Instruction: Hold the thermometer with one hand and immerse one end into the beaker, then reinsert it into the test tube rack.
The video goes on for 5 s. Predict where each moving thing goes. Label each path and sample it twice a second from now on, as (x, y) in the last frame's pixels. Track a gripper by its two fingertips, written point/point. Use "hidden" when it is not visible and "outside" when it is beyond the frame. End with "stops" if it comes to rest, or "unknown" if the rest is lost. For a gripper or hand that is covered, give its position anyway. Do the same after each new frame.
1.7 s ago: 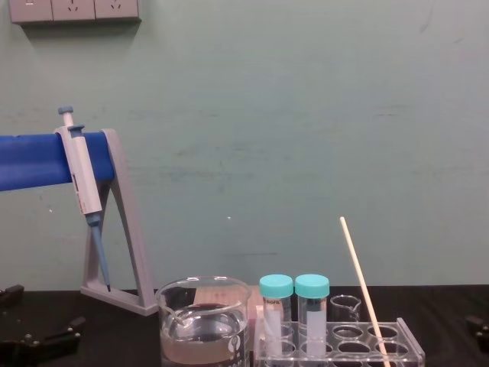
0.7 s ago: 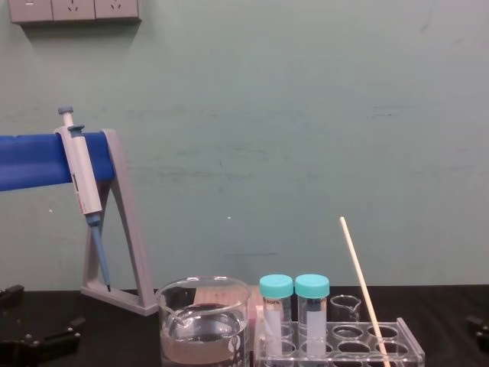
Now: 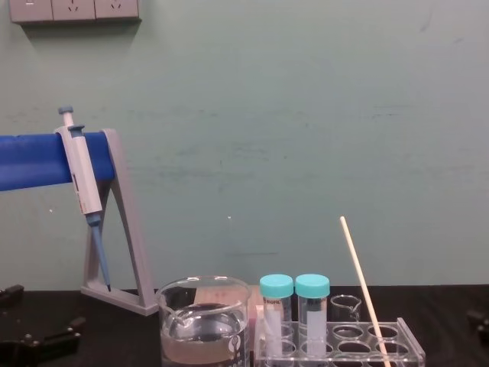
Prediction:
thin wooden stick (thermometer): (370, 307) (370, 307) (370, 307) (370, 307) (370, 307) (370, 307) (370, 307) (370, 307) (374, 306) (375, 300) (378, 261)
right gripper: (470, 318)/(487, 297) (438, 292)/(466, 276) (406, 266)/(443, 255) (375, 255)/(416, 247) (348, 262)/(387, 254) (334, 263)/(373, 256) (334, 267)/(373, 260) (339, 271)/(363, 265) (348, 271)/(355, 268) (350, 265)/(354, 263) (353, 229)/(358, 227)

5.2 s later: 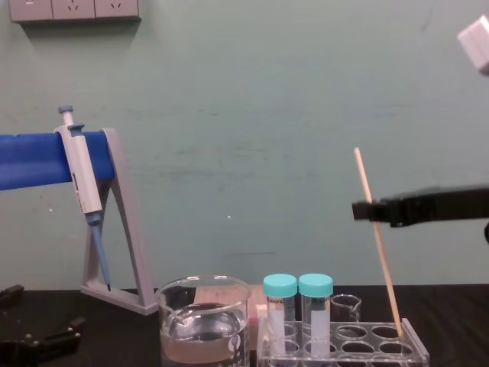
thin wooden stick (thermometer): (379, 243) (373, 153) (301, 99) (236, 135) (205, 186) (197, 230) (203, 251) (205, 255) stops
right gripper: (355, 212)/(359, 209) (352, 122)/(357, 121) (283, 63)/(288, 64) (219, 100)/(224, 100) (188, 152)/(193, 151) (179, 196)/(184, 193) (184, 215)/(189, 212) (186, 219)/(191, 216) stops

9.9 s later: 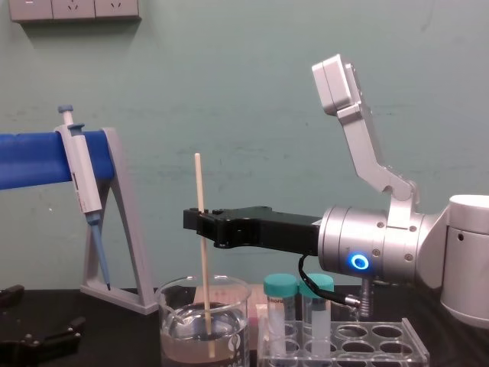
thin wooden stick (thermometer): (205, 255) (245, 195) (285, 135) (331, 100) (381, 166) (367, 212) (372, 223) (372, 239) (378, 258) (381, 273) (380, 281)
right gripper: (186, 219)/(191, 216) (226, 160)/(231, 159) (266, 101)/(272, 101) (312, 69)/(317, 69) (361, 136)/(366, 134) (347, 181)/(352, 178) (351, 191)/(356, 188) (352, 207)/(357, 205) (358, 226)/(363, 223) (361, 240)/(366, 237) (360, 249)/(365, 246)

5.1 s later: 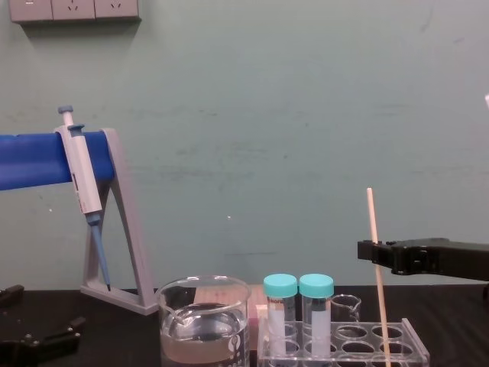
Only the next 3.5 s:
thin wooden stick (thermometer): (380, 283) (378, 288) (380, 289) (379, 300) (377, 306) stops
right gripper: (360, 251)/(365, 248) (355, 256)/(362, 252) (341, 257)/(370, 250) (342, 249)/(380, 240) (370, 212)/(418, 197) (403, 259)/(459, 248) (423, 291)/(482, 282) (423, 297)/(481, 287)

